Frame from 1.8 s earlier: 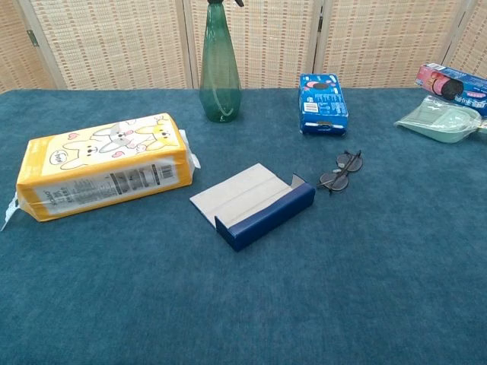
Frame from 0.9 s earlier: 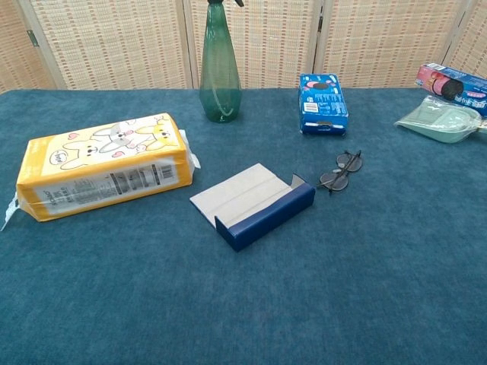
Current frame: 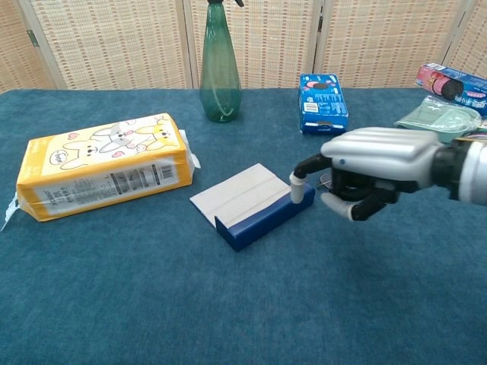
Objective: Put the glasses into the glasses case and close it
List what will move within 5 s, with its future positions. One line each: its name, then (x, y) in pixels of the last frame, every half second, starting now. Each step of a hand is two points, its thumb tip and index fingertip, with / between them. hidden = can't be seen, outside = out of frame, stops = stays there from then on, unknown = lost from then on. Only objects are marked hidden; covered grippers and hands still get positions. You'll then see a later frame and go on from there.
dark blue glasses case: (253, 205) (253, 205) (252, 215) (316, 234) (319, 234) (309, 254) (303, 268) (304, 269) (311, 253) (316, 230) (314, 228)
silver robot hand: (323, 196)/(297, 201) (264, 203)/(243, 211) (284, 223)/(261, 231) (375, 223)/(355, 233) (368, 166)/(349, 175) (324, 188)/(306, 197) (310, 206)/(291, 217) (340, 221)/(319, 232) (347, 216)/(331, 226) (341, 191)/(322, 186) (358, 180)/(332, 157)

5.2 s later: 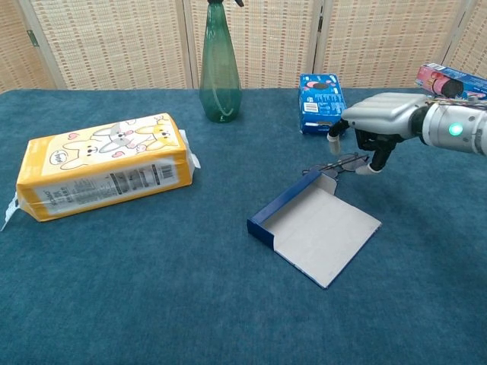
round black-framed glasses: (336, 167) (335, 167) (335, 166) (334, 165) (332, 162) (336, 158) (356, 152) (338, 191) (312, 212) (307, 218) (307, 220)
silver robot hand: (358, 171)/(336, 154) (342, 167)/(326, 155) (340, 166)/(327, 158) (340, 165)/(334, 159) (335, 162)/(333, 157) (340, 157)/(339, 151) (361, 148)/(359, 143) (344, 185)/(339, 180) (318, 206)/(312, 202) (330, 211)/(282, 176) (330, 215)/(262, 169)

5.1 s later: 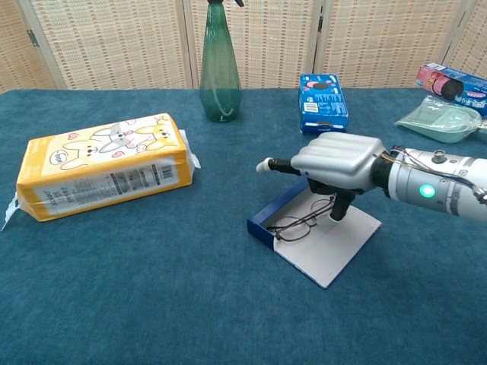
dark blue glasses case: (314, 228) (313, 228) (310, 226) (310, 226) (310, 226) (310, 226) (308, 225) (299, 218) (282, 207) (291, 212) (314, 221)
round black-framed glasses: (307, 220) (296, 214) (290, 211) (290, 211) (290, 211) (290, 211) (289, 210) (283, 207) (275, 204) (286, 209) (309, 221)
silver robot hand: (327, 215)/(258, 170) (302, 211)/(243, 165) (294, 209)/(238, 160) (323, 220)/(263, 160) (359, 241)/(299, 179) (363, 246)/(305, 186) (359, 248)/(301, 191) (345, 237)/(299, 195) (323, 216)/(303, 201) (327, 214)/(323, 209) (350, 214)/(345, 210)

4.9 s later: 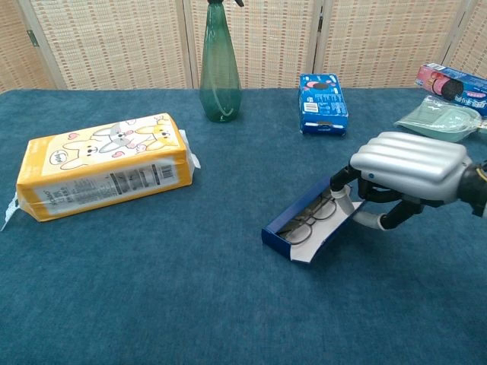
dark blue glasses case: (314, 220) (315, 224) (306, 224) (306, 224) (306, 224) (307, 226) (312, 206) (303, 187) (295, 182) stops
silver robot hand: (355, 216)/(350, 213) (333, 205)/(327, 200) (304, 203)/(298, 197) (305, 203)/(260, 170) (336, 225)/(277, 185) (337, 238)/(288, 209) (331, 217)/(296, 187) (320, 194)/(288, 158) (349, 164)/(309, 116) (398, 140)/(356, 87) outside

